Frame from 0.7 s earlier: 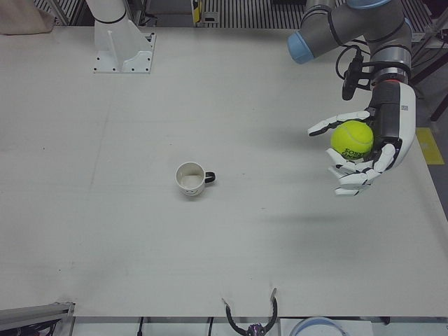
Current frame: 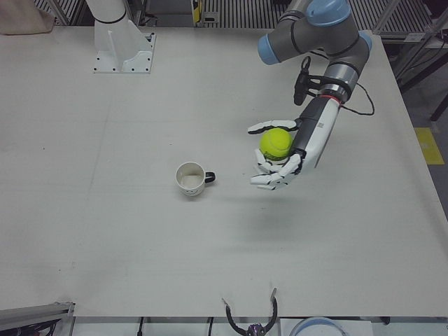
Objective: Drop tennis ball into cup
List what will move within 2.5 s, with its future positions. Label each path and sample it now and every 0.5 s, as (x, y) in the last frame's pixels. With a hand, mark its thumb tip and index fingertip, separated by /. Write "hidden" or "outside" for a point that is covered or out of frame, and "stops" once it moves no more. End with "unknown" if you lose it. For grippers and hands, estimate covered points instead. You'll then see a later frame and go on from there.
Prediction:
yellow tennis ball: (276, 144) (247, 146) (218, 148) (190, 150) (190, 166) (190, 180)
five-fingered robot hand: (249, 131)/(251, 181) (223, 133)/(222, 182) (198, 135)/(193, 184) (172, 136)/(165, 186) (172, 146)/(166, 191) (172, 143)/(170, 196)

